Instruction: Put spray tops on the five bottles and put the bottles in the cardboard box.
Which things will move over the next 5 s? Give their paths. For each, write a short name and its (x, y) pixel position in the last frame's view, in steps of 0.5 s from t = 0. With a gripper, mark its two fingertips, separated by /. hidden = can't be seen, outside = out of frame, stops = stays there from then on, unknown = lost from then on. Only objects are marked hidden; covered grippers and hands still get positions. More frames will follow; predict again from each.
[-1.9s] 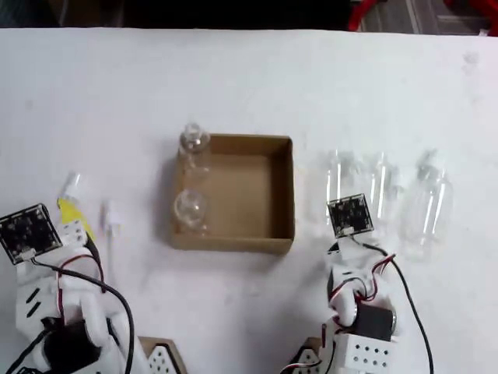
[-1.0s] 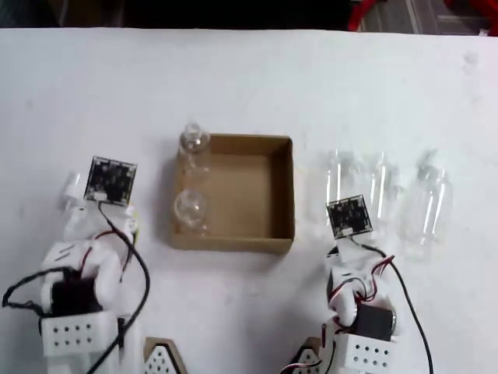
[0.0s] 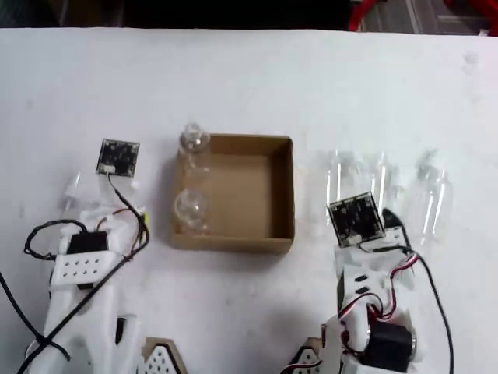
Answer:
clear plastic bottle: (327, 194) (327, 194) (327, 194) (327, 194) (327, 194) (327, 194) (327, 194) (334, 180) (334, 161) (326, 144) (308, 135)
right gripper: (350, 216)/(384, 208) (356, 163)/(390, 156) (332, 137)/(363, 135) (327, 158)/(355, 155) (327, 171)/(354, 163) (328, 180)/(352, 166) (327, 185)/(346, 170) (334, 163)/(349, 152) (337, 137)/(353, 129) (333, 117)/(352, 113) (317, 107)/(339, 104)

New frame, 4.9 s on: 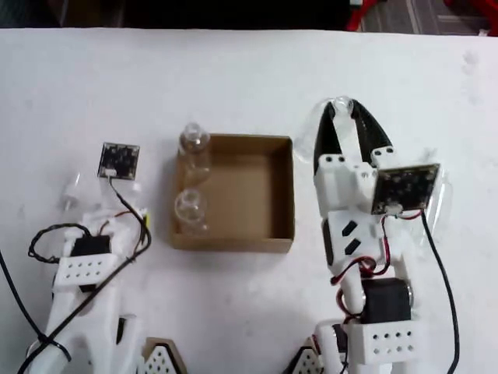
clear plastic bottle: (319, 131) (262, 150) (242, 174) (236, 182) (230, 186) stops
right gripper: (330, 102)/(352, 100) (267, 129)/(286, 122) (238, 150)/(256, 144) (227, 159)/(244, 152) (217, 166)/(232, 157) (219, 165)/(241, 152) (222, 153)/(245, 140) (258, 159)/(290, 148) (367, 152)/(398, 153) (462, 188)/(481, 207) (463, 223)/(486, 246)

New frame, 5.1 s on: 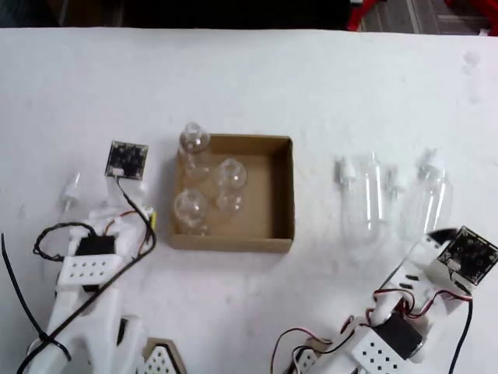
right gripper: (459, 230)/(482, 252) (426, 271)/(447, 291) (416, 279)/(436, 298) (424, 274)/(442, 291) (426, 274)/(443, 290) (426, 276)/(442, 292) (431, 277)/(445, 292) (436, 277)/(450, 292) (437, 277)/(451, 291) (437, 277)/(451, 291) (426, 284)/(438, 297)

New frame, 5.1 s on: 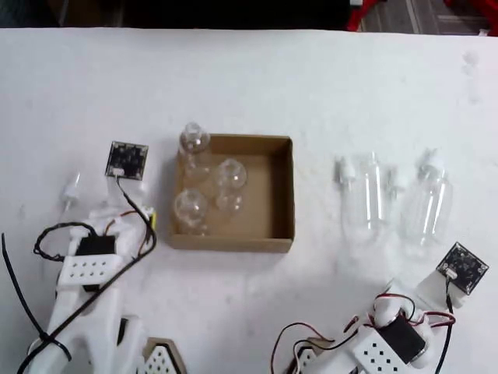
right gripper: (424, 286)/(436, 298) (424, 286)/(436, 298) (424, 286)/(436, 298) (422, 279)/(434, 290) (411, 243)/(423, 250) (424, 214)/(435, 218) (440, 190)/(456, 194) (418, 164)/(445, 166) (409, 140)/(437, 145) (366, 142)/(393, 143) (361, 155)/(387, 156)

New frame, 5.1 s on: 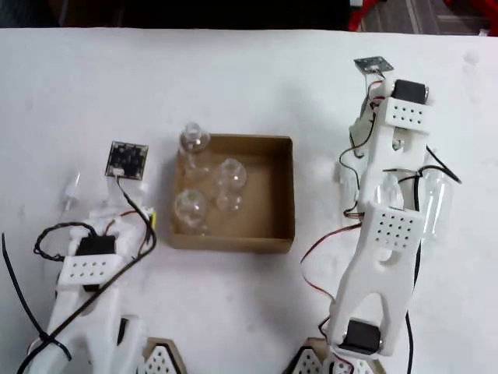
clear plastic bottle: (366, 198) (366, 198) (370, 194) (388, 182) hidden hidden hidden (274, 151) (271, 157) stops
right gripper: (360, 157)/(387, 158) (361, 162)/(381, 162) (367, 154)/(384, 154) (387, 128)/(404, 128) (379, 113)/(398, 111) (338, 109)/(354, 108) (298, 106)/(310, 105) (272, 106)/(282, 105) (269, 112)/(279, 111) (261, 118)/(271, 116) (261, 119)/(279, 114)

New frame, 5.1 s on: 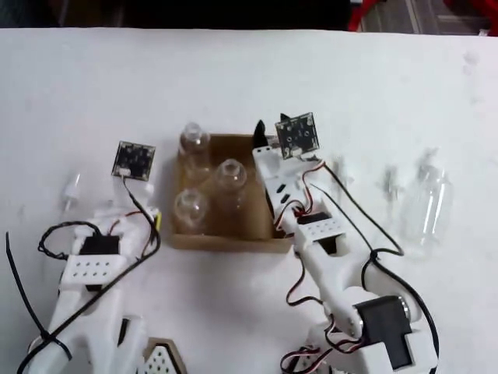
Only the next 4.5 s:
clear plastic bottle: (427, 209) (427, 209) hidden (427, 209) (427, 209) (428, 209) (433, 206) (449, 192) (440, 168) (370, 159)
right gripper: (261, 119)/(282, 114) (265, 108)/(292, 100) (393, 76)/(426, 81) (458, 130)/(483, 143) (438, 160)/(463, 170) (436, 169)/(458, 177) (441, 167)/(457, 175) (464, 146)/(480, 154) (455, 123)/(473, 131) (376, 104)/(398, 104)

